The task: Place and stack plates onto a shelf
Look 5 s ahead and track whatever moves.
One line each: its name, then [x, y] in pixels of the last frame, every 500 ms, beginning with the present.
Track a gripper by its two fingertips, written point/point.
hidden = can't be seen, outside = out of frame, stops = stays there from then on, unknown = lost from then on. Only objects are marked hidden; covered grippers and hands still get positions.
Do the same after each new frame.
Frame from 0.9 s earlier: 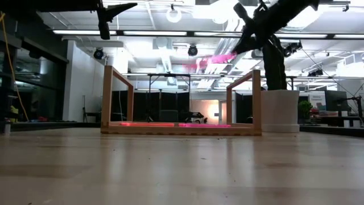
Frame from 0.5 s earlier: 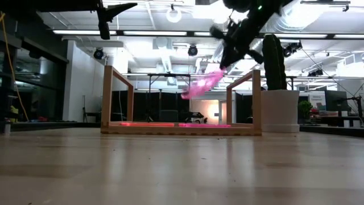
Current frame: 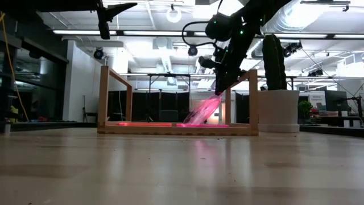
translucent pink plate: [202, 111] [202, 122] [225, 123] [236, 125] [235, 125] [226, 125] [220, 125] stops
wooden shelf: [178, 108] [176, 108] [194, 109] [204, 109] [204, 109] [194, 109] [187, 109] stops
translucent orange-red plate: [144, 124] [144, 124] [167, 125] [179, 125] [179, 125] [171, 125] [165, 125] stops
translucent pink plate: [202, 125] [202, 125] [223, 126] [234, 126] [234, 126] [226, 126] [220, 126] stops
robot's left gripper: [138, 3]/outside [138, 3]/outside [138, 4]/outside [137, 3]/outside [134, 10]/outside [135, 9]/outside outside outside outside outside [89, 2]/[89, 2]
robot's right gripper: [216, 94]/[216, 94] [212, 92]/[216, 94] [218, 57]/[222, 60] [238, 65]/[241, 66] [272, 73]/[272, 73] [256, 85]/[256, 85] [257, 70]/[257, 70] [254, 5]/[254, 5] outside outside [273, 1]/[273, 1]

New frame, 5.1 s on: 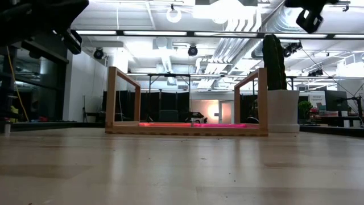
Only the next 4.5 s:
robot's left gripper: [89, 2]/[89, 2] [88, 4]/[88, 4] [86, 42]/[86, 42] [88, 44]/[88, 44] stops
robot's right gripper: [283, 4]/[283, 4] [297, 6]/[297, 6] [305, 39]/[305, 39] [298, 48]/[298, 48] [296, 49]/[295, 49] [297, 44]/[297, 44] stops

